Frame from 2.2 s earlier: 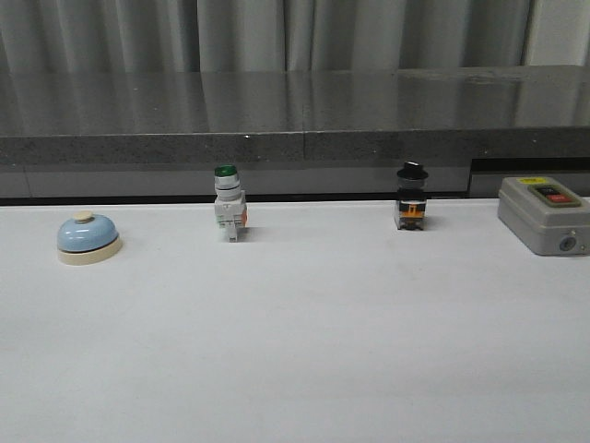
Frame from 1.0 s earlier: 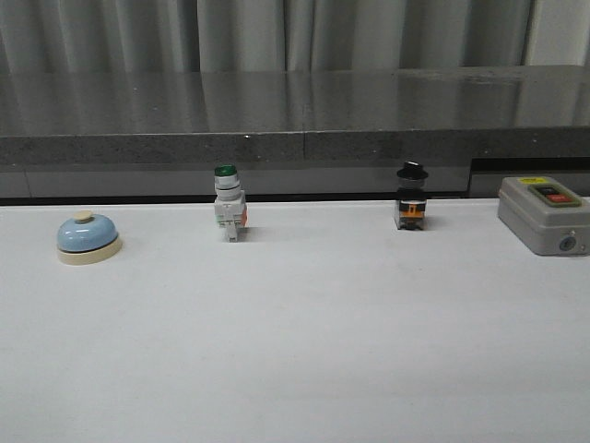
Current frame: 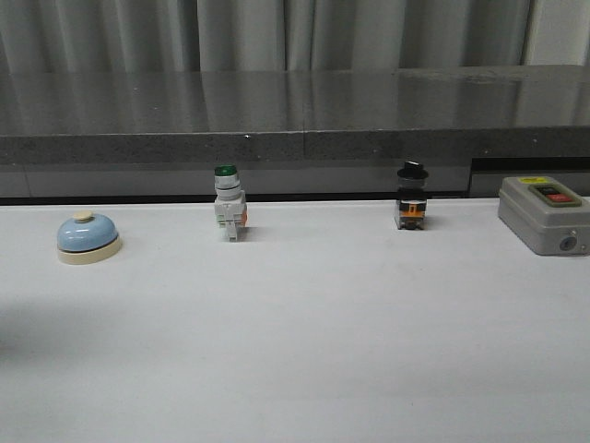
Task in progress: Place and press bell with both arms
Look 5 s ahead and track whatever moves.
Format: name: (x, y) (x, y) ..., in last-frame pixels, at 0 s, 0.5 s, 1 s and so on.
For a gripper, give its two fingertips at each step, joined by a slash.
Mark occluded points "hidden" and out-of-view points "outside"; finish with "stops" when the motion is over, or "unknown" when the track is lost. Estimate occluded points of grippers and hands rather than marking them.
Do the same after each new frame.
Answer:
blue bell with cream base: (88, 238) (88, 238) (89, 238) (90, 238) (91, 210) (121, 182) (260, 203) (335, 306) (337, 315) stops
robot's left gripper: outside (51, 147)/(110, 140) (73, 219)/(128, 216) (77, 245)/(128, 242) (82, 250)/(121, 248) (97, 169)/(138, 167) (264, 204)/(310, 212) (322, 312)/(368, 332) (322, 320)/(372, 342) (318, 309)/(390, 339) (293, 170)/(367, 180)

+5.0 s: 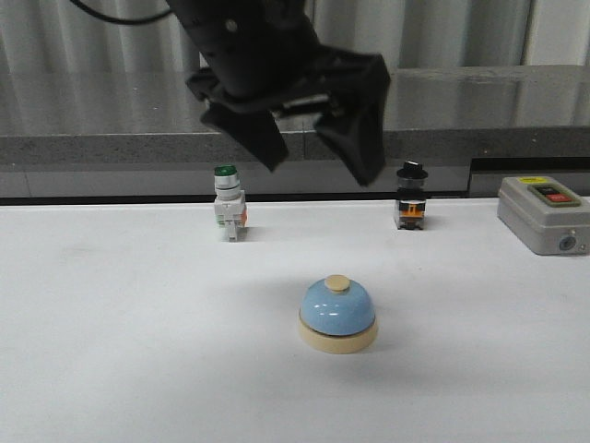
robot's left gripper: (284, 157)/(357, 165) (45, 85)/(115, 79) outside outside outside outside outside outside outside stops

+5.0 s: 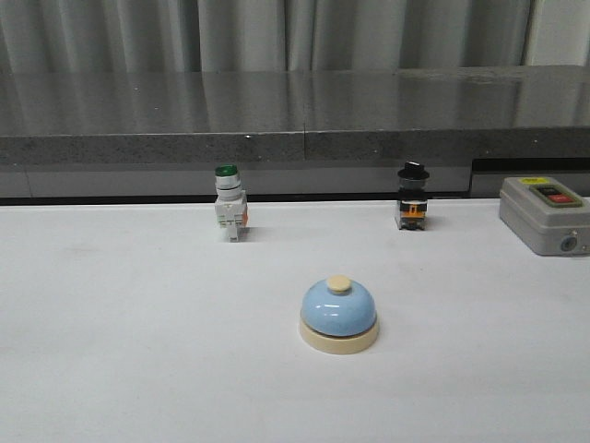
robot's right gripper: outside outside outside (401, 218)/(401, 218) (339, 253)/(339, 253) (338, 289)/(338, 289) (389, 146)/(389, 146) outside outside outside outside

